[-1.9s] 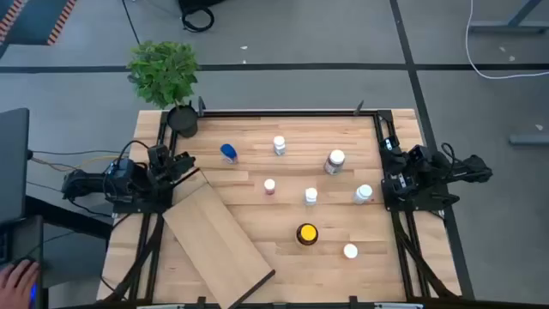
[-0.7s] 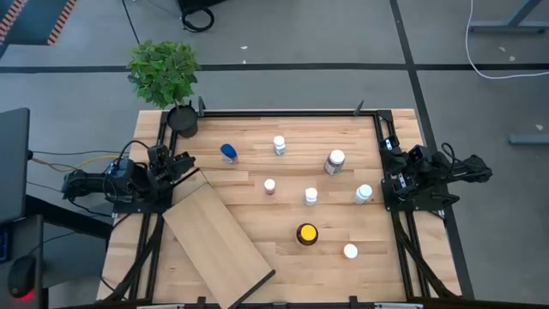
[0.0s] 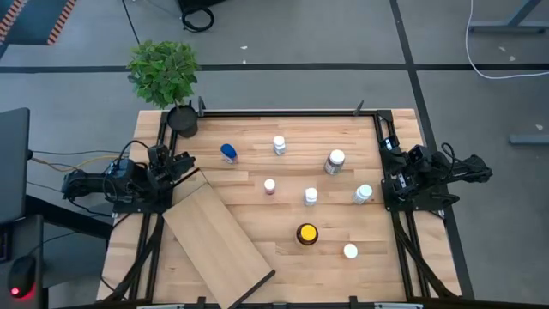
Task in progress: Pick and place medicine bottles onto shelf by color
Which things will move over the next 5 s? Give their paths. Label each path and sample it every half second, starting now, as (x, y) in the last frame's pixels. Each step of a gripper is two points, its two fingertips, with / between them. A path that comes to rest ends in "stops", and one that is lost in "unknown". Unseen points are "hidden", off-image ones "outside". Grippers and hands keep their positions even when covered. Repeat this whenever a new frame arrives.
robot's left gripper: (196, 159)/(194, 160) (195, 157)/(194, 158) (191, 153)/(190, 153) (181, 126)/(180, 127) (240, 143)/(245, 151) (224, 128)/(234, 145) (222, 123)/(232, 138) (223, 122)/(233, 135) (222, 127)/(233, 140) (230, 133)/(236, 148) (231, 125)/(230, 140)
robot's right gripper: (378, 150)/(378, 150) (378, 150)/(378, 150) (378, 150)/(378, 150) (382, 145)/(382, 145) (388, 140)/(387, 140) (453, 103)/(453, 103) outside outside outside (518, 64)/(517, 64) (424, 107)/(424, 107)

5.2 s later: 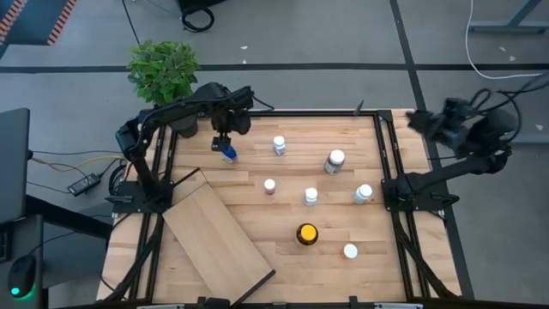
robot's left gripper: (227, 129)/(225, 144) (231, 134)/(226, 147) (227, 131)/(222, 148) (217, 126)/(215, 142) (216, 137)/(207, 148) (219, 135)/(210, 145) (214, 130)/(211, 139) (212, 135)/(223, 138) (221, 134)/(233, 137) (214, 140)/(228, 145) (219, 146)/(232, 152)
robot's right gripper: (399, 116)/(399, 116) (342, 154)/(341, 151) (327, 169)/(326, 162) (326, 169)/(326, 163) (326, 169)/(326, 164) (326, 168)/(326, 163) (315, 172)/(317, 164) (302, 183)/(307, 175) stops

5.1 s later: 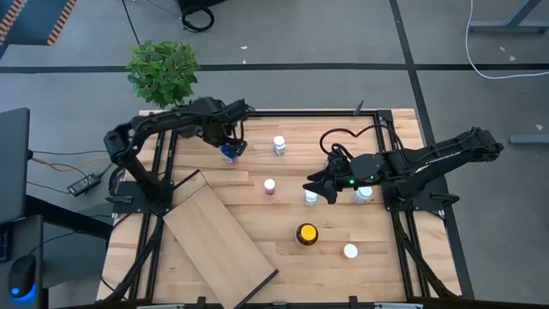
pink bottle with white cap: (269, 187) (269, 187) hidden hidden hidden hidden hidden hidden (188, 211) hidden hidden
robot's left gripper: (219, 147)/(233, 153) (243, 161)/(257, 174) (259, 171)/(272, 185) (265, 175)/(276, 189) (267, 177)/(275, 188) (263, 184)/(268, 191) (243, 181)/(248, 189) (224, 192)/(227, 203) (195, 201)/(193, 213) (179, 213)/(170, 223) (177, 212)/(168, 222)
robot's right gripper: (303, 186)/(307, 179) (307, 190)/(312, 181) (310, 201)/(314, 193) (311, 203)/(315, 195) (311, 203)/(315, 195) (310, 203)/(314, 196) (310, 202)/(314, 194) (309, 199)/(314, 190) (309, 199)/(314, 191) (307, 187)/(313, 185) (308, 181)/(315, 179)

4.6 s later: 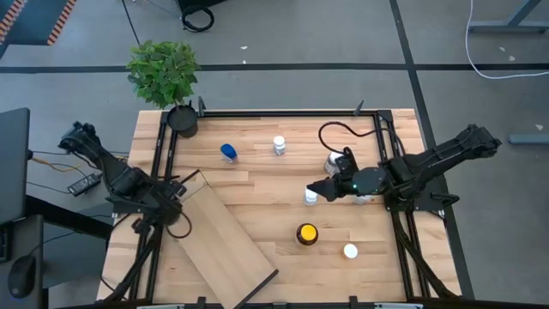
robot's left gripper: (177, 212)/(168, 222) (177, 212)/(168, 223) (179, 214)/(170, 224) (200, 189)/(195, 203) (243, 154)/(246, 167) (261, 146)/(265, 155) (241, 151)/(244, 159) (231, 149)/(234, 157) (231, 155)/(233, 163) stops
robot's right gripper: (307, 187)/(313, 184) (308, 180)/(315, 179) (308, 182)/(315, 179) (308, 185)/(314, 181) (309, 187)/(315, 180) (318, 198)/(327, 189) (304, 197)/(316, 190) (301, 198)/(314, 192) (302, 199)/(315, 194) (303, 201)/(313, 196) (295, 200)/(298, 199)

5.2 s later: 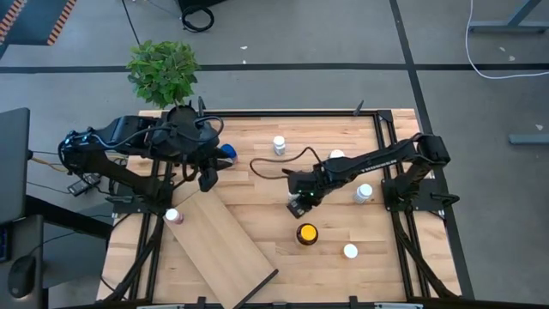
white bottle with blue label: (298, 195) (298, 194) hidden hidden hidden hidden hidden (259, 196) (244, 182) (242, 180) (239, 177)
robot's left gripper: (230, 156)/(233, 164) (230, 156)/(232, 164) (229, 156)/(232, 164) (230, 155)/(233, 163) (230, 156)/(233, 164) (229, 159)/(232, 167) (217, 160)/(220, 168) (212, 157)/(215, 165) (226, 161)/(230, 181) (245, 172)/(249, 194) (247, 179)/(248, 189)
robot's right gripper: (302, 210)/(304, 208) (296, 202)/(300, 196) (293, 195)/(305, 183) (291, 196)/(302, 183) (290, 199)/(302, 187) (292, 197)/(298, 190) (275, 202)/(278, 193) (260, 203)/(262, 192) (246, 185)/(250, 174) stops

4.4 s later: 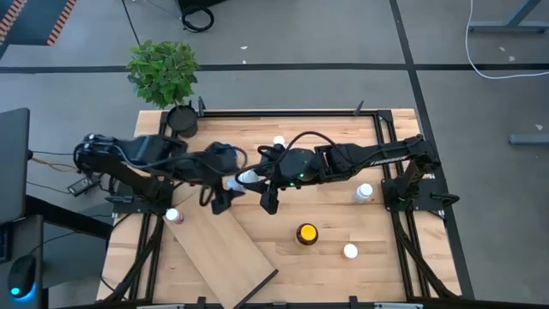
white bottle with blue label: (243, 181) (240, 177) (237, 174) (236, 160) (240, 151) (240, 152) (240, 152) (239, 152) (240, 153) (249, 164) (254, 170)
robot's left gripper: (241, 170)/(246, 193) (247, 177)/(249, 191) (237, 177)/(240, 188) (235, 152)/(238, 162) (240, 145)/(242, 156) (240, 147)/(242, 158) (240, 146)/(242, 158) (235, 147)/(236, 159) (224, 156)/(222, 170) (229, 148)/(228, 171) (246, 158)/(246, 182)
robot's right gripper: (245, 187)/(249, 175) (248, 189)/(251, 178) (249, 186)/(254, 170) (246, 181)/(253, 163) (238, 169)/(244, 151) (237, 166)/(242, 147) (238, 163)/(240, 153) (238, 164)/(240, 154) (241, 166)/(243, 156) (252, 179)/(253, 168) (258, 180)/(259, 170)

